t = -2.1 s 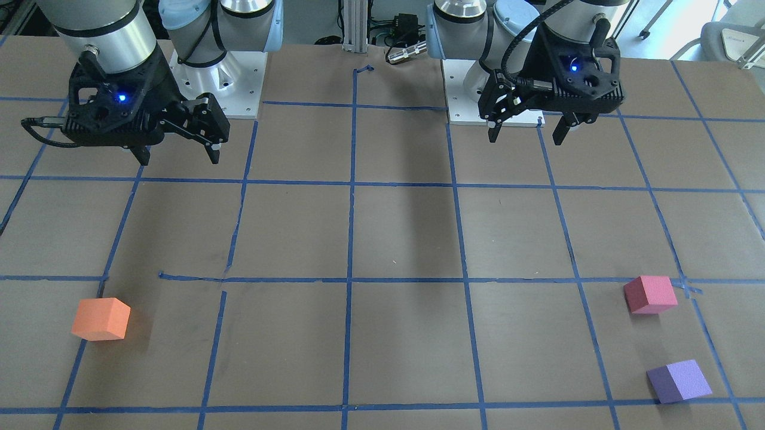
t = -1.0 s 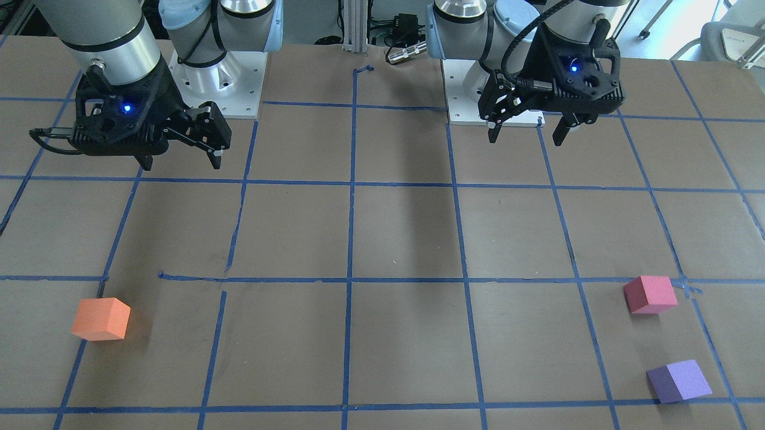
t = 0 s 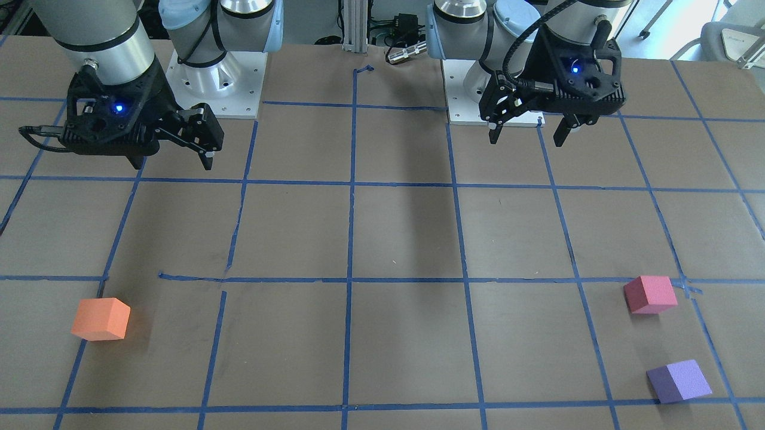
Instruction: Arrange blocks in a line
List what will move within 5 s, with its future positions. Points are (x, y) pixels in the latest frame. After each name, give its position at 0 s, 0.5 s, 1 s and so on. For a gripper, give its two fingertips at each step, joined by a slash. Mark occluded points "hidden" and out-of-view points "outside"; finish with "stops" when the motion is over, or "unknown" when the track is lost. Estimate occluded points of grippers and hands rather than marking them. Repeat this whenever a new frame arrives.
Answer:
orange block: (102, 319) (102, 319) (102, 319) (102, 319) (102, 319) (101, 319) (99, 320) (97, 321) (122, 321) (203, 322) (283, 322)
robot's right gripper: (206, 165)/(143, 164) (155, 190)/(88, 182) (96, 243)/(29, 246) (88, 287)/(27, 296) (101, 314)/(46, 324) (110, 317)/(57, 325) (117, 318)/(66, 324) (118, 321)/(79, 325) (114, 325)/(81, 326) (205, 317)/(172, 315) (304, 324)/(273, 319)

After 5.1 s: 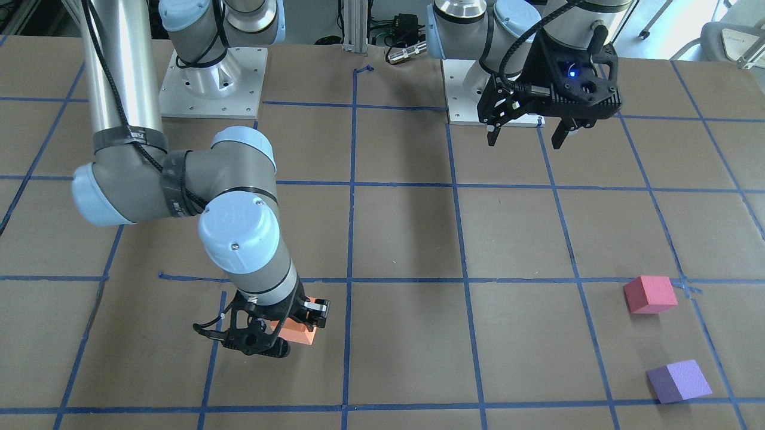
orange block: (294, 322) (339, 325) (358, 326) (362, 325) (362, 324) (363, 322) (363, 322) (363, 322) (363, 322) (363, 322) (371, 325)
robot's left gripper: (551, 146)/(492, 143) (550, 143)/(492, 140) (552, 137)/(493, 133) (554, 130)/(495, 127) (560, 130)/(501, 128) (575, 126)/(515, 127) (572, 143)/(512, 144) (526, 217)/(469, 220) (441, 289)/(389, 293) (397, 328)/(349, 332) (379, 332)/(337, 336)
robot's right gripper: (313, 324)/(283, 319) (363, 325)/(334, 320) (376, 324)/(347, 321) (378, 322)/(349, 322) (385, 321)/(342, 323) (372, 312)/(321, 313) (286, 256)/(224, 258) (186, 234)/(118, 231) (173, 214)/(102, 216) (190, 190)/(123, 192) (198, 180)/(133, 184)

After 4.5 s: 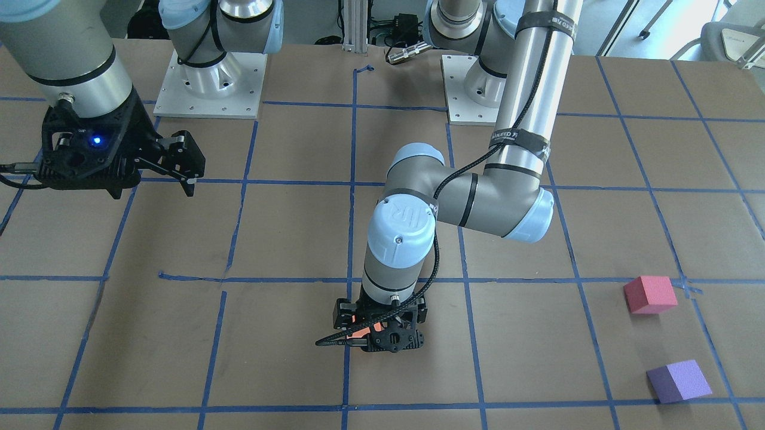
orange block: (363, 322) (371, 326) (387, 328) (495, 328) (603, 328) (676, 330) (680, 334) (684, 338) (673, 335) (668, 334) (667, 333)
robot's left gripper: (396, 329)/(348, 333) (379, 332)/(337, 336) (397, 341)/(367, 343) (522, 358)/(491, 361) (650, 345)/(623, 349) (690, 342)/(664, 343) (690, 352)/(664, 353) (696, 349)/(671, 351) (685, 347)/(662, 350) (676, 345)/(653, 346) (678, 346)/(653, 346)
robot's right gripper: (190, 190)/(124, 192) (198, 180)/(133, 184) (202, 179)/(137, 183) (200, 180)/(135, 183) (199, 180)/(134, 183) (199, 181)/(134, 184) (195, 182)/(131, 184) (193, 182)/(128, 184) (189, 184)/(124, 186) stops

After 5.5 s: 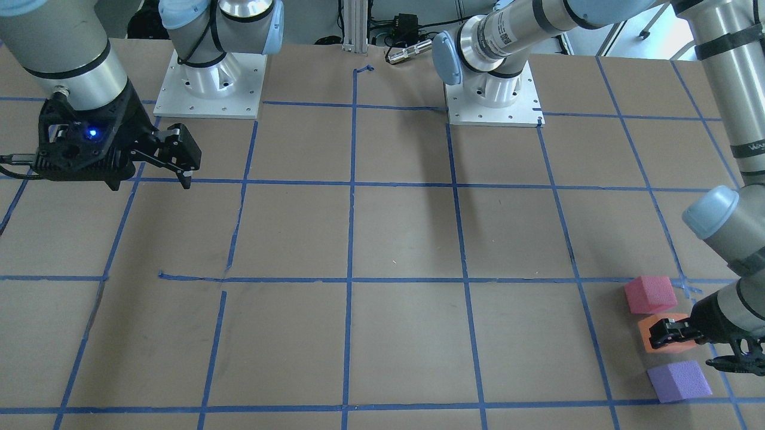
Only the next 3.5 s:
robot's left gripper: (676, 345)/(652, 345) (679, 344)/(651, 344) (700, 341)/(655, 340) (707, 293)/(655, 289) (688, 194)/(626, 189) (612, 145)/(547, 145) (583, 117)/(521, 116) (586, 132)/(524, 132)
robot's right gripper: (186, 184)/(121, 185) (186, 184)/(121, 185) (191, 176)/(125, 178) (200, 164)/(136, 166) (204, 160)/(141, 162) (212, 160)/(149, 163) stops

